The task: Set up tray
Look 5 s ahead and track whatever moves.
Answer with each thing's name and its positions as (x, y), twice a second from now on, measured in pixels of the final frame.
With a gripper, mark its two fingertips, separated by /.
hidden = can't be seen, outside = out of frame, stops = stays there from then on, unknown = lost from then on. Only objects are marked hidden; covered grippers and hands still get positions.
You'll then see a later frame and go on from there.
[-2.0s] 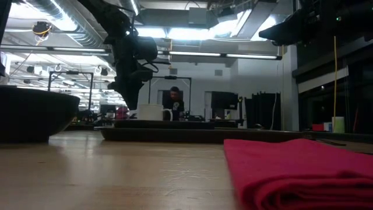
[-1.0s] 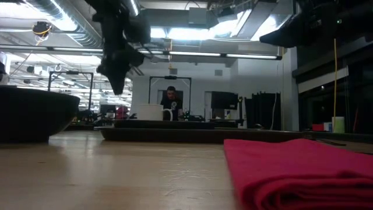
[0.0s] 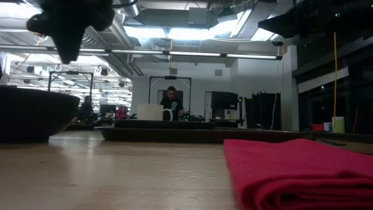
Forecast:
black bowl: (22, 113) (22, 113) (22, 113) (22, 113) (22, 113) (22, 113) (27, 112) (40, 108) (77, 88) (127, 82) (156, 93)
robot's left gripper: (68, 64)/(73, 61) (51, 85)/(55, 84) (65, 92)/(68, 91) (62, 92)/(64, 90) (65, 86)/(67, 85) (59, 94)/(62, 94) (51, 104)/(54, 103) (51, 103)/(51, 103) (74, 69)/(74, 69) (135, 68)/(135, 68) (153, 83)/(152, 83)
robot's right gripper: (260, 24)/(260, 24) (260, 23)/(260, 24) (260, 24)/(260, 24) (260, 24)/(260, 24) (260, 24)/(260, 24) (260, 24)/(260, 24) (260, 24)/(260, 24) (260, 24)/(260, 24) (260, 25)/(260, 25) (260, 32)/(260, 32) (261, 37)/(261, 37)

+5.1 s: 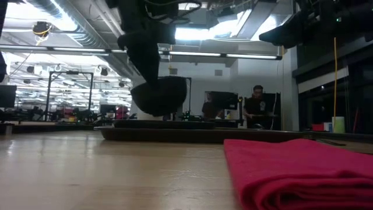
black bowl: (159, 96) (160, 106) (160, 106) (161, 107) (165, 111) stops
robot's left gripper: (155, 86)/(155, 86) (152, 100)/(152, 100) (152, 100)/(152, 100) (153, 100)/(152, 100) (157, 98)/(154, 98) (146, 69)/(145, 67) (134, 55)/(134, 55) (136, 32)/(136, 32) stops
robot's right gripper: (261, 37)/(261, 37) (260, 34)/(260, 34) (260, 31)/(260, 31) (260, 31)/(260, 31) (260, 30)/(260, 31) (260, 31)/(260, 31) (259, 45)/(259, 45) (260, 50)/(259, 50) (280, 49)/(280, 49) outside outside

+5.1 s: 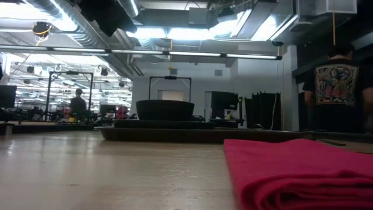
red folded napkin: (303, 172) (303, 172) (303, 172) (303, 172) (303, 172) (303, 172) (302, 172) (299, 171) (297, 149) (280, 96) (241, 64)
robot's right gripper: outside outside outside outside outside outside outside outside outside (348, 71)/(344, 70) outside

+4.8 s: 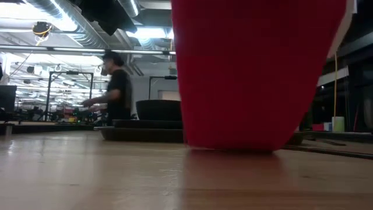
red folded napkin: (254, 63) (221, 65) (208, 34) (237, 40) (263, 54) (260, 72) (244, 76) (237, 92) (236, 101) (235, 111) (237, 115)
robot's right gripper: outside outside outside outside (286, 13)/(286, 13) (275, 37)/(275, 36) (255, 46)/(255, 46) (244, 62)/(243, 61) (238, 94)/(237, 94) (239, 96)/(238, 95) (245, 97)/(243, 96)

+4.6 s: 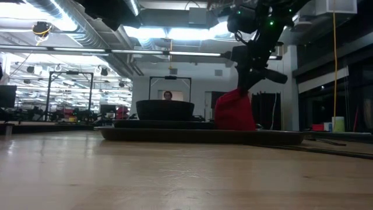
red folded napkin: (235, 113) (237, 116) (239, 120) (242, 122) (246, 124) (245, 126) (245, 131) stops
robot's left gripper: (140, 26)/(140, 26) (140, 26)/(140, 26) (140, 26)/(140, 26) (140, 26)/(140, 26) (140, 26)/(140, 26) (140, 26)/(140, 26) (140, 26)/(140, 26) (141, 25)/(141, 25) (135, 26)/(135, 25) (127, 46)/(127, 46) (127, 53)/(127, 53)
robot's right gripper: (240, 95)/(239, 95) (244, 97)/(243, 96) (246, 112)/(245, 111) (248, 113)/(245, 112) (257, 118)/(252, 116) (257, 118)/(252, 117) (265, 119)/(260, 118) (258, 96)/(256, 96) (261, 62)/(261, 62) (286, 82)/(286, 82) (291, 87)/(291, 87)

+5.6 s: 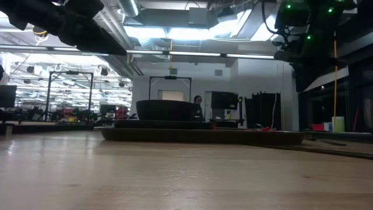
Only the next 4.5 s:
robot's right gripper: (298, 93)/(299, 93) (301, 96)/(303, 96) (297, 96)/(308, 97) (307, 119)/(320, 120) (306, 132)/(319, 133) (310, 138)/(322, 138) (311, 143)/(324, 143) (311, 143)/(321, 143) (313, 143)/(317, 143) (313, 143)/(316, 143)

